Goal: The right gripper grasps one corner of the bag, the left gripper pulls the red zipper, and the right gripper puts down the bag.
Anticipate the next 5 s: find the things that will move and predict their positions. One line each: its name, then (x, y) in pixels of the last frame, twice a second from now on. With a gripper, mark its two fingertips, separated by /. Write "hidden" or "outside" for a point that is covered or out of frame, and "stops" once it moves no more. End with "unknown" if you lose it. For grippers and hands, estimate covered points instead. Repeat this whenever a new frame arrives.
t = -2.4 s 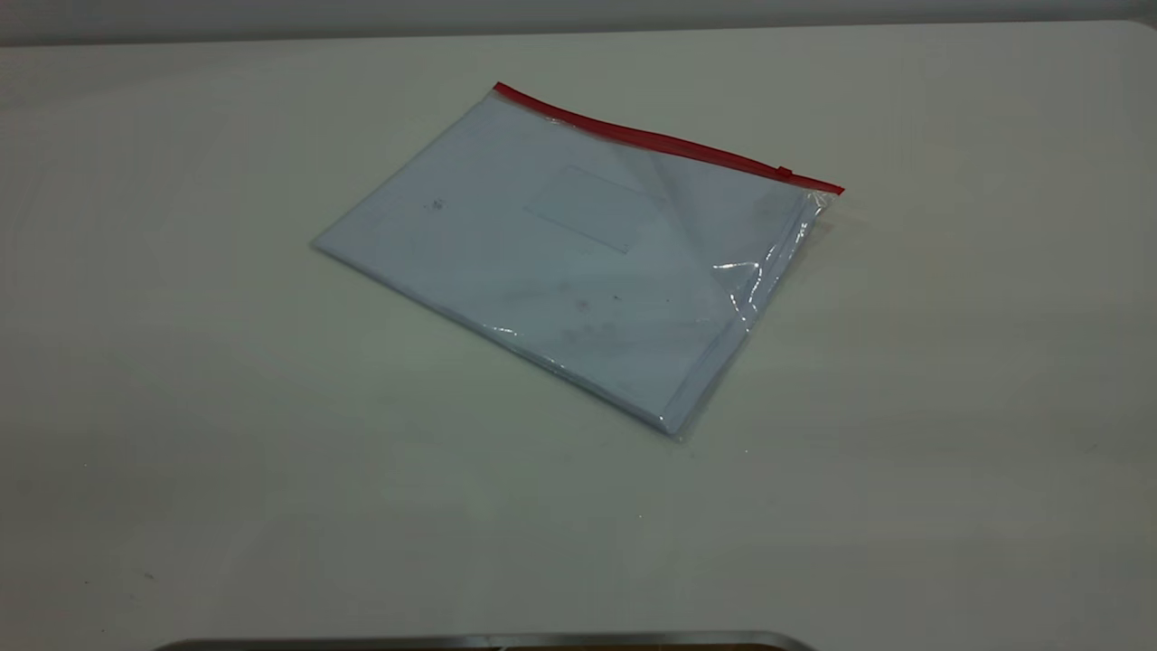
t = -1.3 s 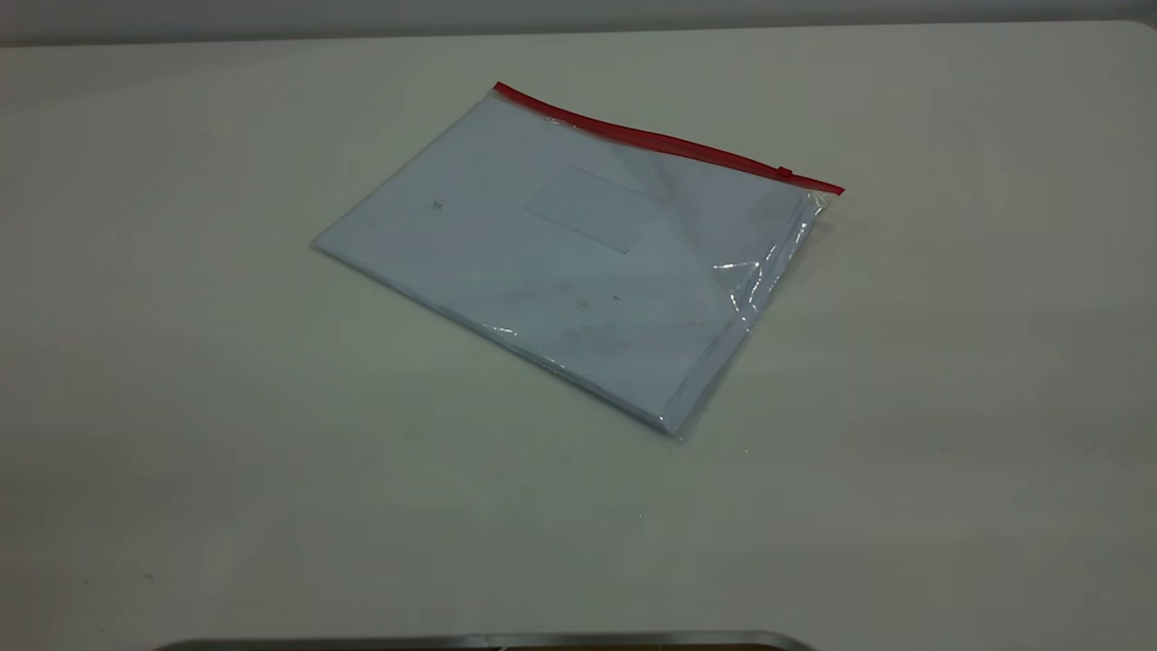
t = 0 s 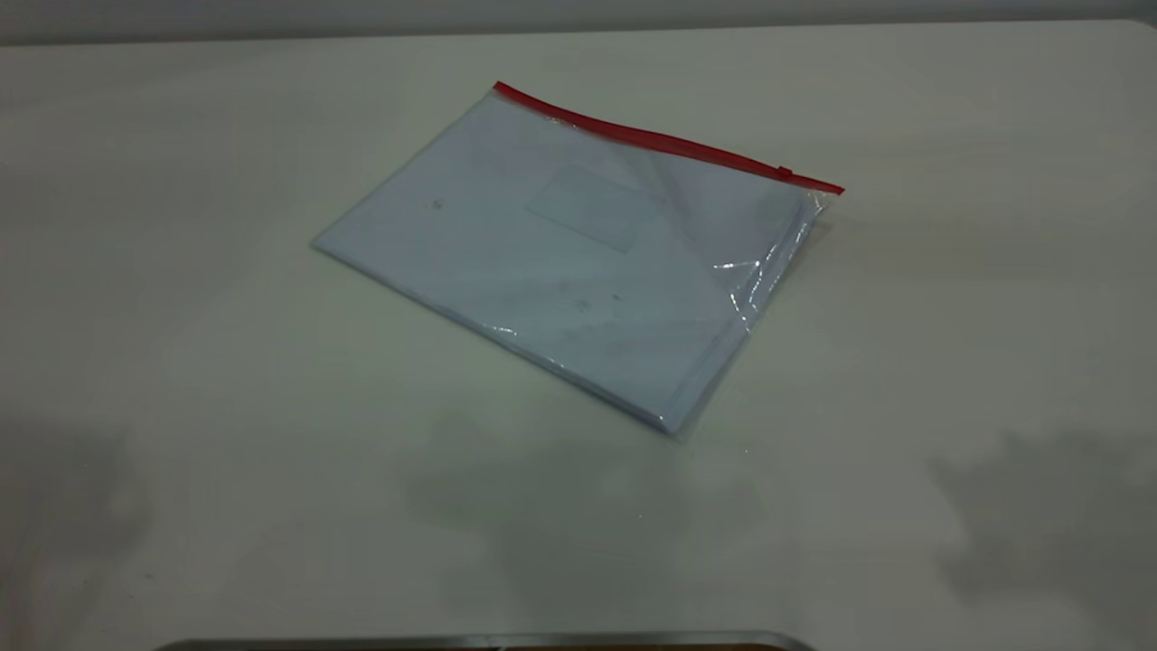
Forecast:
clear plastic bag with red zipper: (580, 251) (580, 251) (580, 251) (575, 249) (566, 244) (505, 273) (445, 302) (406, 304) (387, 302) (396, 287) (405, 271)
robot's left gripper: outside outside outside outside outside outside outside (433, 14)/(453, 26) (499, 36)/(513, 51) (511, 53)/(522, 67) (515, 27)/(525, 39)
robot's right gripper: outside (863, 174)/(919, 190) (828, 189)/(868, 210) (772, 191)/(808, 212) (746, 176)/(749, 177) (546, 187)/(548, 186) (558, 126)/(560, 125) (522, 121)/(523, 120) (498, 103)/(499, 102) (499, 83)/(500, 82) (514, 78)/(515, 78)

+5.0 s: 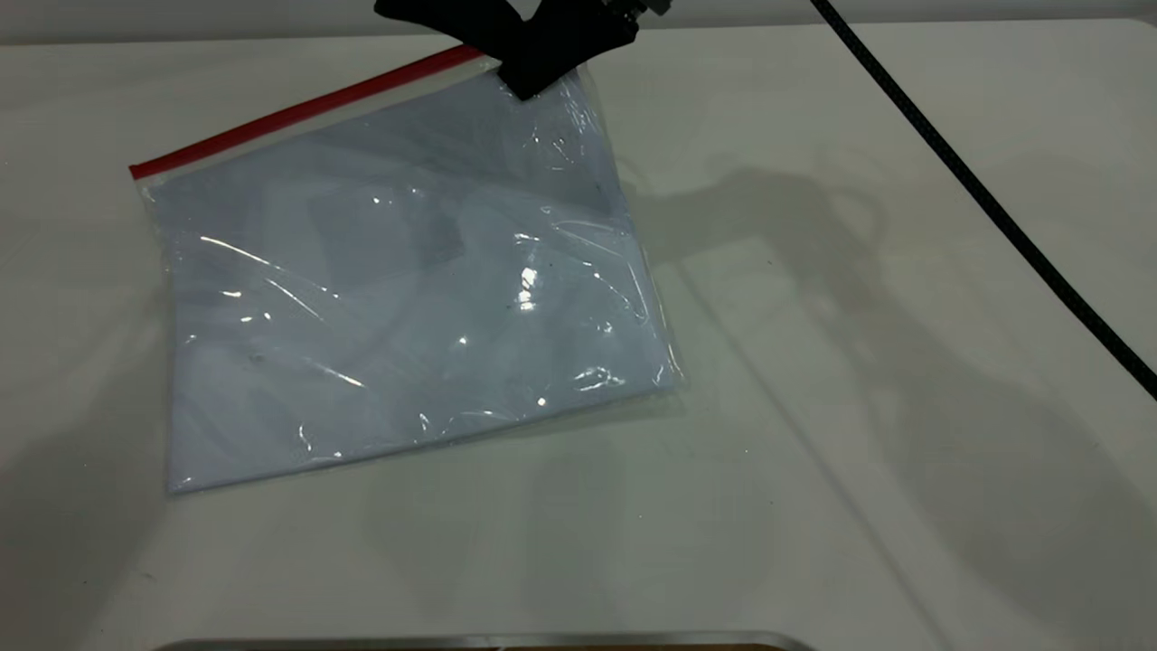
clear plastic bag with red zipper: (405, 271) (407, 271) (409, 271) (416, 262) (433, 240) (450, 218) (502, 189) (575, 153) (595, 153) (642, 250) (642, 250)
robot's left gripper: (515, 27)/(525, 39) (503, 12)/(514, 22) (508, 35)/(515, 42) (515, 35)/(522, 42) (520, 37)/(522, 39) (492, 19)/(493, 21) (429, 31)/(431, 32) (362, 82)/(364, 85) (322, 69)/(328, 73) outside outside
robot's right gripper: (514, 78)/(515, 78) (518, 80)/(518, 79) (518, 80)/(518, 79) (516, 78)/(516, 77) (517, 79)/(517, 78) (549, 25)/(550, 24) outside outside outside (791, 117)/(813, 108) (912, 67)/(955, 68)

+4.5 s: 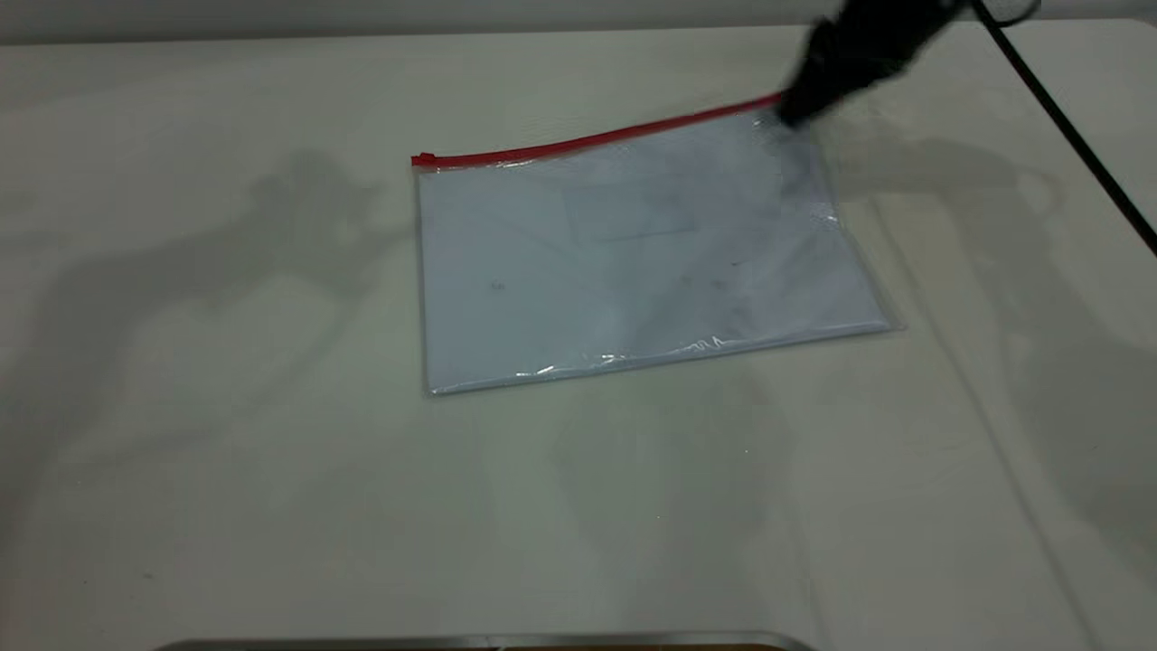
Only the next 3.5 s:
robot's right gripper: (781, 111)/(801, 102) (916, 75)/(959, 76) outside outside outside outside outside outside

